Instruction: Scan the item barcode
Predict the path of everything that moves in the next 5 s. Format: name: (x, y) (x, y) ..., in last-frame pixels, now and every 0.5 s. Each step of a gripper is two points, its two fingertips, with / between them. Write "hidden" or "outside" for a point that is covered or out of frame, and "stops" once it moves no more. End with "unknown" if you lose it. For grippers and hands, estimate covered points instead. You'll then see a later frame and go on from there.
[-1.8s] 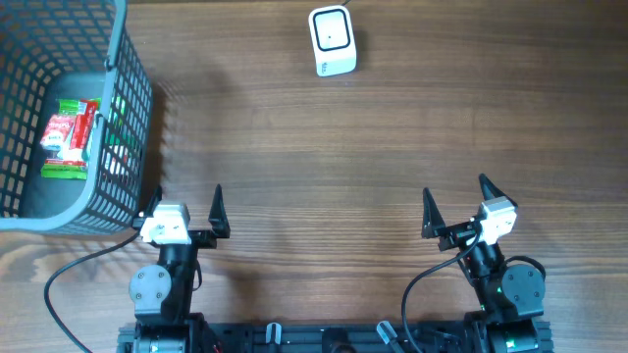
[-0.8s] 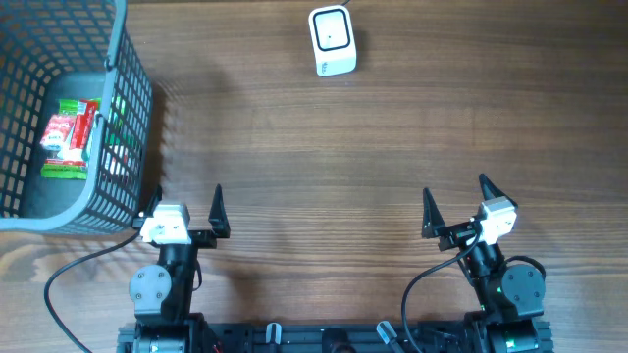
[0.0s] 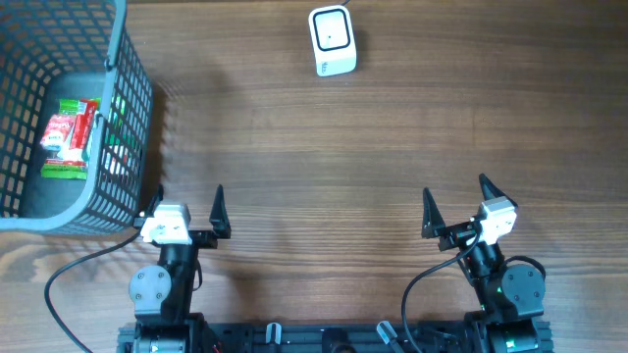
green-lidded jar: (116, 154) (116, 154) (116, 154) (116, 154) (116, 157) (117, 160) (117, 161) (117, 164) (117, 154) (118, 141) (118, 135)
left gripper: (160, 185)/(221, 184) (167, 163)/(234, 169) (67, 16)/(98, 71) (81, 87)/(84, 129) (88, 126)/(80, 160) (90, 137)/(82, 169) (91, 140)/(80, 171) (92, 146)/(80, 176) (68, 121)/(70, 160) (38, 89)/(56, 140) (62, 95)/(67, 134)

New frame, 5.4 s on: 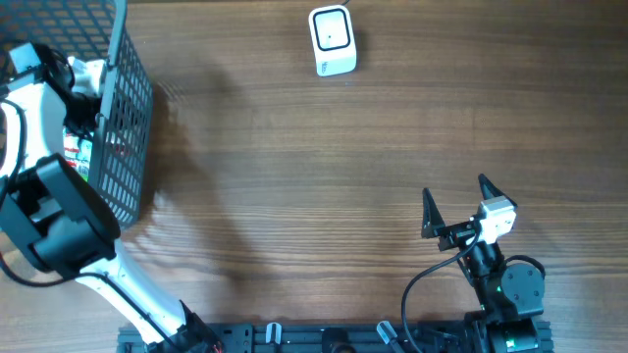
green-lidded jar: (118, 135) (141, 125) (164, 114) (316, 171) (353, 186) hidden hidden (320, 168) (310, 163) (283, 148) hidden
left gripper: (110, 120)/(88, 135) (145, 105)/(130, 132) (179, 91)/(172, 128) (332, 167)/(308, 168) (375, 193)/(344, 183) (360, 190)/(331, 180) (341, 182)/(314, 173) (333, 169)/(305, 159) (331, 173)/(301, 164) (304, 159)/(274, 151) (300, 160)/(273, 150)

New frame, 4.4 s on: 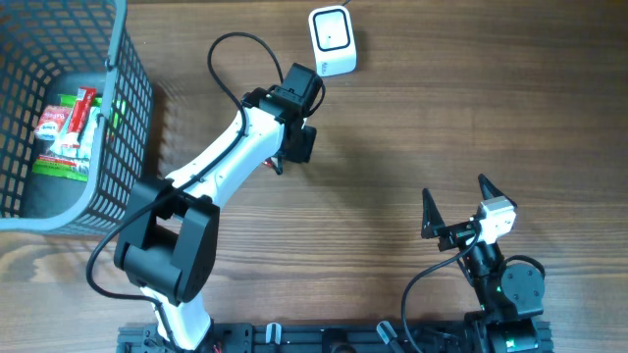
green-lidded jar: (283, 148) hidden hidden hidden hidden (274, 142) (287, 145) (292, 145) hidden hidden (306, 117)
left gripper: (304, 159)/(275, 151) (301, 160)/(273, 150) (298, 161)/(272, 149) (292, 162)/(267, 148) (285, 162)/(260, 147) (283, 162)/(258, 147) (314, 126)/(304, 146) (312, 149)/(289, 147) (286, 160)/(261, 151) (284, 139)/(270, 142) (312, 114)/(312, 134)

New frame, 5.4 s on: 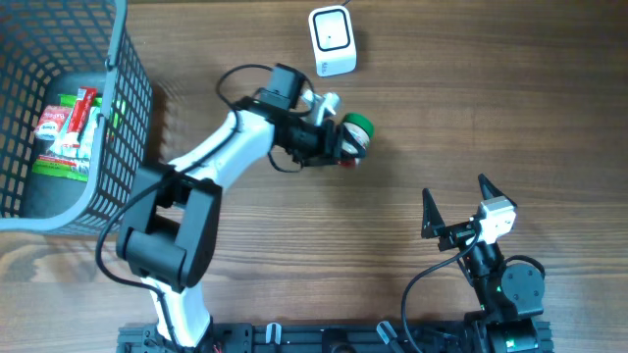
green-lidded jar: (354, 139) (361, 158) (355, 157) stops
red stick packet: (78, 118) (78, 118) (78, 118) (78, 118) (80, 117) (84, 111) (69, 58) (53, 5) (270, 132) (322, 152) (325, 151)
small pink packet: (52, 123) (52, 123) (52, 123) (52, 123) (52, 123) hidden hidden hidden hidden (243, 180) (243, 180)
teal wipes pack: (77, 130) (77, 130) (77, 130) (77, 130) (77, 130) (78, 127) (74, 81) (69, 34) (249, 168) (285, 197) (285, 198)
green snack bag: (78, 138) (78, 138) (78, 138) (78, 138) (78, 138) (84, 135) (93, 139) (101, 143) stops
left gripper: (360, 137)/(358, 157) (367, 145)/(363, 170) (269, 77)/(267, 109) (65, 83)/(65, 106) (84, 90)/(80, 116) (90, 100)/(84, 126) (80, 64)/(86, 106) (71, 27)/(88, 86) (272, 134)/(275, 170) (186, 34)/(201, 72) (97, 96)/(94, 129)

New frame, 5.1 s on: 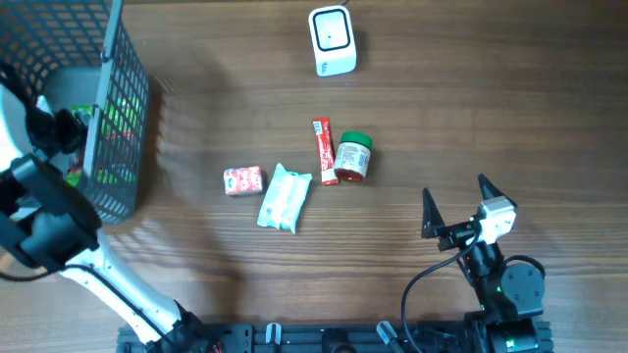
small pink packet: (243, 180) (243, 180) (243, 180) (257, 176) (270, 171) (279, 169) stops
green snack bag: (101, 143) (120, 141) (171, 134) (195, 151) (219, 167) (233, 176) stops
left gripper: (82, 120)/(75, 151) (106, 126)/(103, 161) (149, 116)/(165, 161) (188, 116)/(199, 156) (226, 116)/(234, 150) (230, 99)/(239, 132) (182, 54)/(200, 95) (173, 45)/(192, 87) stops
right gripper: (426, 188)/(482, 175) (426, 188)/(482, 175) (426, 188)/(482, 175) (426, 188)/(482, 175) (426, 188)/(482, 175) (426, 188)/(482, 175) (426, 188)/(482, 175) (426, 188)/(482, 175) (433, 177)/(489, 166) (441, 163)/(498, 155) (421, 103)/(478, 120)

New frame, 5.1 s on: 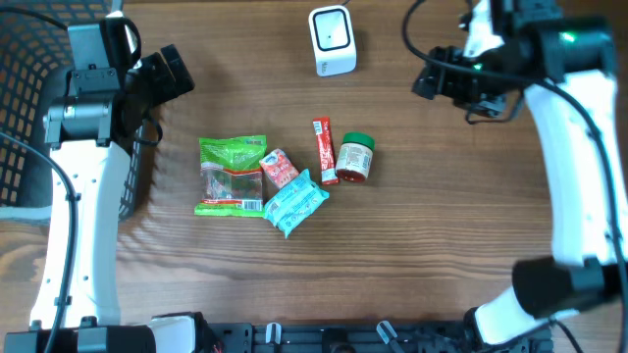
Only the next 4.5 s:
green-lidded jar: (354, 157) (354, 157) (355, 157) (368, 147) (382, 145) (380, 150) (381, 150) (381, 151) (378, 106) (374, 49)
right gripper: (416, 90)/(473, 112) (348, 126)/(394, 137) (339, 134)/(380, 144) (354, 131)/(389, 139) (364, 138)/(399, 145) (373, 127)/(415, 139) (364, 151)/(403, 156) (357, 165)/(395, 164) (361, 124)/(394, 111) (367, 71)/(392, 43)

